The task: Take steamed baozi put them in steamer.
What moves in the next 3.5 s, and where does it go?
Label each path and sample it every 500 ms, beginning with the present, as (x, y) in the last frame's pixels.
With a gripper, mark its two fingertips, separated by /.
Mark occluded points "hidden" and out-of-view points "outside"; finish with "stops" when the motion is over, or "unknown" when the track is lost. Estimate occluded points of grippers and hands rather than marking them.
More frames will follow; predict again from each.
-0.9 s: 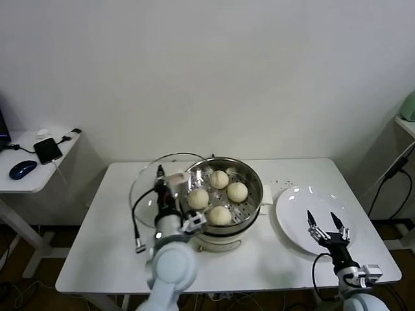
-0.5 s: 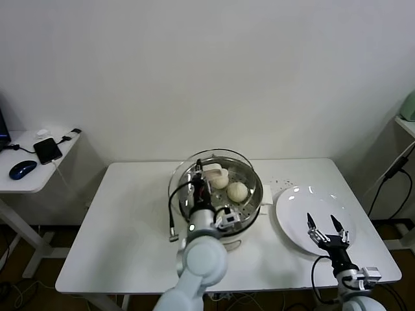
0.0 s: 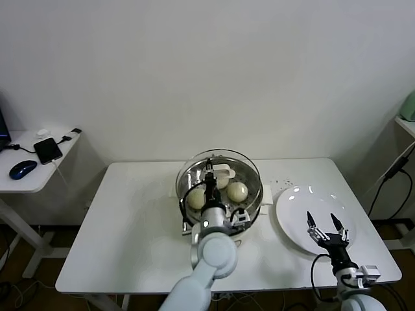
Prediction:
robot's left gripper: (208, 159)/(209, 161) (211, 162)/(212, 164) (214, 166)/(214, 168) (213, 167)/(213, 169) (213, 168)/(214, 174) (221, 169)/(225, 186) (190, 164)/(204, 183) (145, 192)/(172, 203)
robot's right gripper: (330, 216)/(306, 214) (328, 216)/(305, 214) (328, 217)/(304, 215) (327, 218)/(304, 215) (327, 218)/(304, 215) (327, 218)/(304, 215) (320, 218)/(297, 217) (308, 227)/(285, 228)

